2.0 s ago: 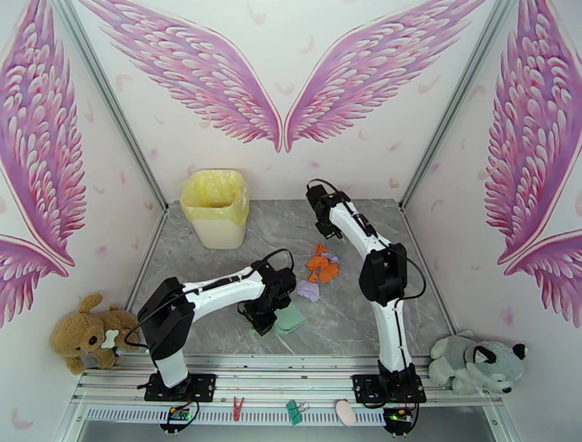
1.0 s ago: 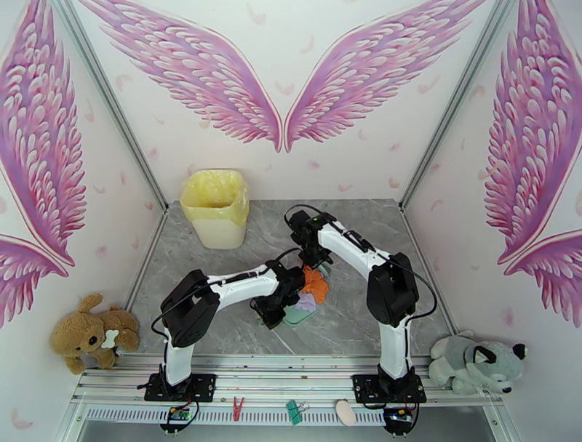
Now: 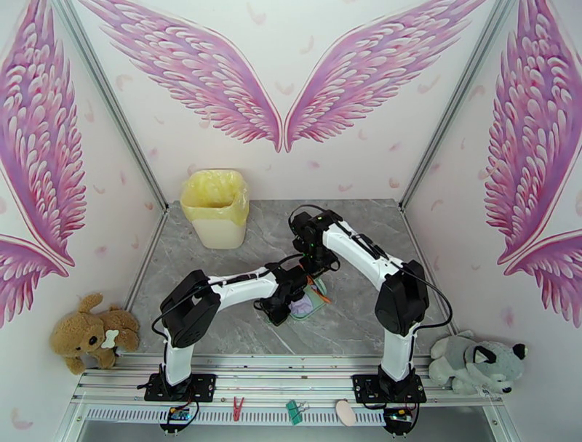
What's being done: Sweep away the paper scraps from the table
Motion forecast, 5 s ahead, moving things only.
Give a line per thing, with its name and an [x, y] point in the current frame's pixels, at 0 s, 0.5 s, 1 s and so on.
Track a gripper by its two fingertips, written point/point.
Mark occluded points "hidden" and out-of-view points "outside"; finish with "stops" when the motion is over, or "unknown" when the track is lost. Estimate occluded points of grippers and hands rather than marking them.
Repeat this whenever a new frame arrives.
green dustpan: [298, 306] [296, 305] [294, 304] [293, 303] [293, 302] [291, 302] [290, 302] [287, 304] [281, 307] [280, 308] [285, 306]
green hand brush: [316, 282] [320, 275] [324, 270] [331, 269] [333, 271] [331, 267] [326, 256] [316, 251] [303, 251] [301, 257] [324, 257]
large purple paper scrap: [300, 306] [298, 304] [296, 304] [296, 304] [295, 303] [290, 299] [287, 296] [284, 298] stops
rounded orange paper scrap: [321, 295] [320, 296] [321, 297] [323, 298] [323, 299] [322, 299] [322, 300] [323, 301] [322, 301] [322, 303] [324, 306]
small orange paper scrap: [302, 268] [301, 269] [299, 270] [298, 270] [299, 270] [295, 261] [293, 255] [294, 256] [295, 259] [302, 267] [312, 274]
left gripper: [277, 316]/[283, 320] [277, 316]/[283, 320] [275, 313]/[281, 318] [274, 312]/[279, 316] [272, 311]/[278, 316] [270, 311]/[276, 316] [269, 310]/[275, 315] [266, 312]/[272, 317] stops
right gripper: [314, 276]/[320, 272] [320, 268]/[326, 266] [325, 263]/[332, 262] [333, 262]/[339, 260] [334, 263]/[341, 261] [334, 260]/[340, 258] [330, 250]/[336, 248] [320, 244]/[326, 245] [308, 244]/[314, 248] [307, 249]/[313, 255] [327, 249]/[334, 253]

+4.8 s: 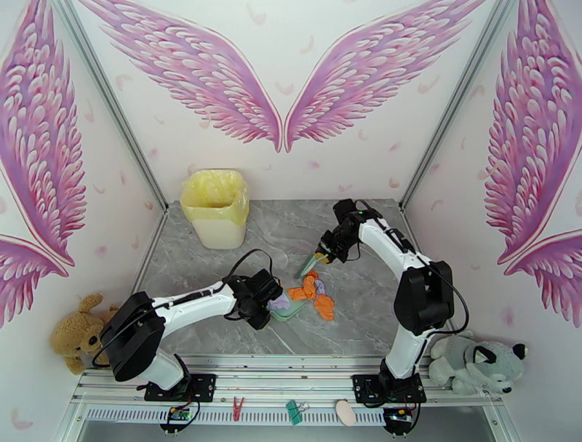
green hand brush: [312, 263] [342, 247] [331, 260] [320, 272] [308, 285] [329, 274] [340, 296] [340, 299] [339, 296] [337, 293] [337, 275]
small purple paper scrap: [319, 287] [319, 287] [315, 291] [310, 295] [306, 299] [312, 299] [314, 300] [313, 300] [313, 300] [313, 299] [312, 289]
rounded orange paper scrap: [324, 306] [324, 306] [323, 311] [321, 315] [320, 319] [320, 319] [320, 319] [321, 316] [323, 312] [325, 307] [325, 290]
small orange paper scrap: [312, 275] [311, 273] [306, 277] [301, 281] [296, 285] [304, 283] [306, 284] [305, 283] [304, 283] [304, 282] [301, 277]
right gripper: [317, 255]/[325, 261] [341, 240]/[347, 241] [330, 253]/[336, 252] [319, 265]/[326, 263] [308, 277]/[315, 275] [327, 267]/[334, 265] [340, 289]/[346, 288] [340, 290]/[347, 291] [338, 284]/[345, 285] [336, 278]/[343, 280] [334, 262]/[341, 263]

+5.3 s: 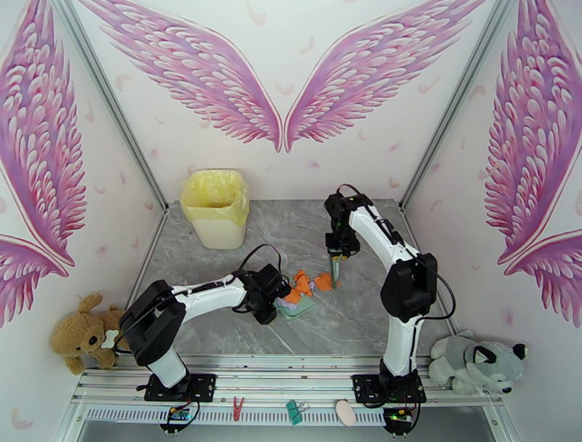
green dustpan: [291, 303] [292, 301] [294, 299] [295, 297] [297, 295] [298, 292] [293, 284] [282, 246] [246, 203] [212, 186] [192, 180]
green hand brush: [336, 269] [332, 270] [329, 271] [328, 270] [330, 266] [332, 261] [344, 257] [354, 267] [347, 269] [342, 269] [340, 269]
large purple paper scrap: [286, 300] [288, 299] [289, 297] [291, 296] [294, 294] [296, 291] [292, 283] [281, 246] [245, 201] [214, 188] hidden
small purple paper scrap: [311, 286] [312, 286] [314, 287] [314, 288] [311, 290] [308, 292] [303, 284] [292, 247] [256, 201] [221, 187] hidden
twisted orange paper scrap: [298, 289] [299, 289] [300, 288] [302, 289] [303, 292] [304, 296] [301, 288] [292, 250] [255, 205] [221, 190] hidden
rounded orange paper scrap: [325, 282] [324, 281] [323, 279] [321, 281] [318, 287] [315, 293] [312, 286] [303, 248] [265, 199] [226, 184] hidden
small orange paper scrap: [300, 276] [301, 275] [302, 273] [302, 274] [302, 278] [302, 282] [297, 275] [292, 247] hidden hidden hidden
left gripper: [268, 313]/[274, 317] [270, 311]/[276, 315] [272, 309]/[278, 313] [275, 307]/[280, 311] [277, 305]/[282, 310] [279, 303]/[284, 308] [274, 295]/[280, 299] [264, 257]/[269, 262] [231, 215]/[237, 219] [203, 198]/[210, 202] [195, 192]/[201, 196]
right gripper: [334, 257]/[341, 258] [328, 261]/[335, 260] [323, 265]/[330, 262] [321, 265]/[328, 262] [325, 259]/[331, 256] [328, 253]/[335, 251] [340, 249]/[347, 247] [352, 259]/[358, 258] [346, 262]/[353, 261] stops

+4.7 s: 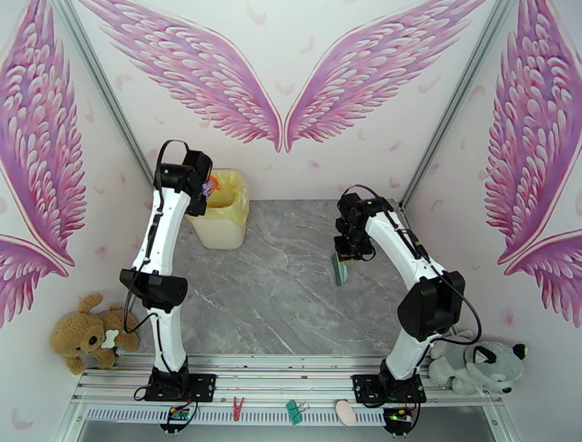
green dustpan: [201, 183] [186, 177] [203, 178] [206, 177] [211, 186] [242, 229] [263, 260] [274, 273] [276, 278] stops
large purple paper scrap: [205, 186] hidden hidden [222, 186] hidden hidden hidden hidden hidden hidden hidden
left gripper: [195, 196]/[202, 199] [195, 190]/[200, 195] [206, 194]/[210, 199] [208, 194]/[212, 199] [207, 204]/[212, 208] [225, 244]/[231, 249] [244, 271]/[250, 275] [254, 280]/[264, 287] [255, 266]/[273, 276] [185, 253]/[213, 257] [158, 261]/[190, 261]
right gripper: [342, 261]/[348, 260] [342, 263]/[348, 262] [341, 267]/[347, 266] [339, 269]/[346, 268] [336, 264]/[343, 263] [335, 256]/[341, 256] [340, 256]/[346, 258] [344, 260]/[349, 264] [346, 262]/[355, 270] [347, 267]/[366, 278] [363, 249]/[381, 255]

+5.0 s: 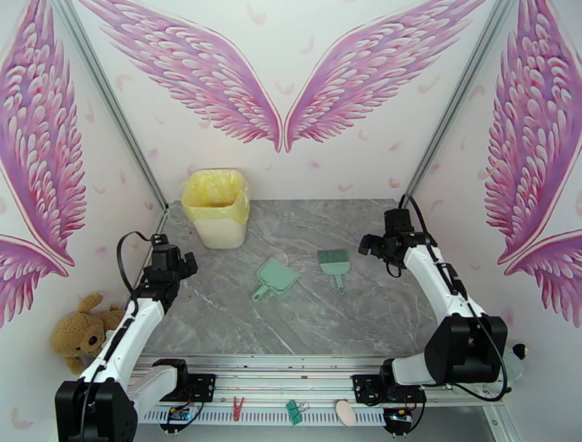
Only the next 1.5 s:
left gripper: [158, 261]/[190, 261] [152, 280]/[189, 267] [167, 270]/[203, 262] [172, 261]/[207, 257]
right gripper: [363, 249]/[381, 255] [370, 261]/[390, 266] [365, 265]/[397, 270] [356, 263]/[393, 266]

